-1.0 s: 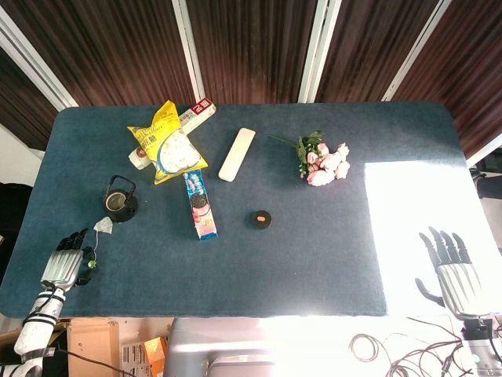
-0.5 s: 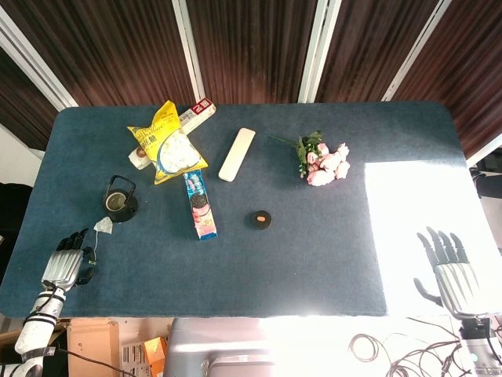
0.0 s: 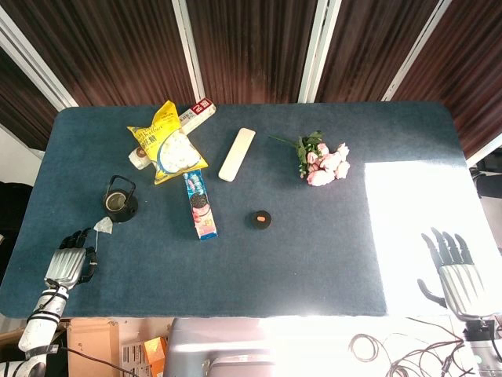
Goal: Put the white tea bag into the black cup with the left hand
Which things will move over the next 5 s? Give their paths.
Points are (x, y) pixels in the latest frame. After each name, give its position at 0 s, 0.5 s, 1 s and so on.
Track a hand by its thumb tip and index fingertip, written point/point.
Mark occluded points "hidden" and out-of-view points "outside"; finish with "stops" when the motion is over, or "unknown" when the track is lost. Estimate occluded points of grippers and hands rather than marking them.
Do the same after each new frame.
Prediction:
white tea bag: (104, 225) (104, 225) (104, 225) (104, 225) (104, 221) (108, 198) (113, 196) (117, 201) stops
left robot hand: (95, 265)/(94, 260) (95, 264)/(94, 259) (94, 257)/(93, 253) (91, 237)/(89, 233) (80, 208)/(78, 204) (82, 182)/(79, 179) (86, 181)/(84, 177) (95, 202)/(93, 198) (100, 236)/(98, 231) (99, 258)/(97, 216) (94, 272)/(85, 221)

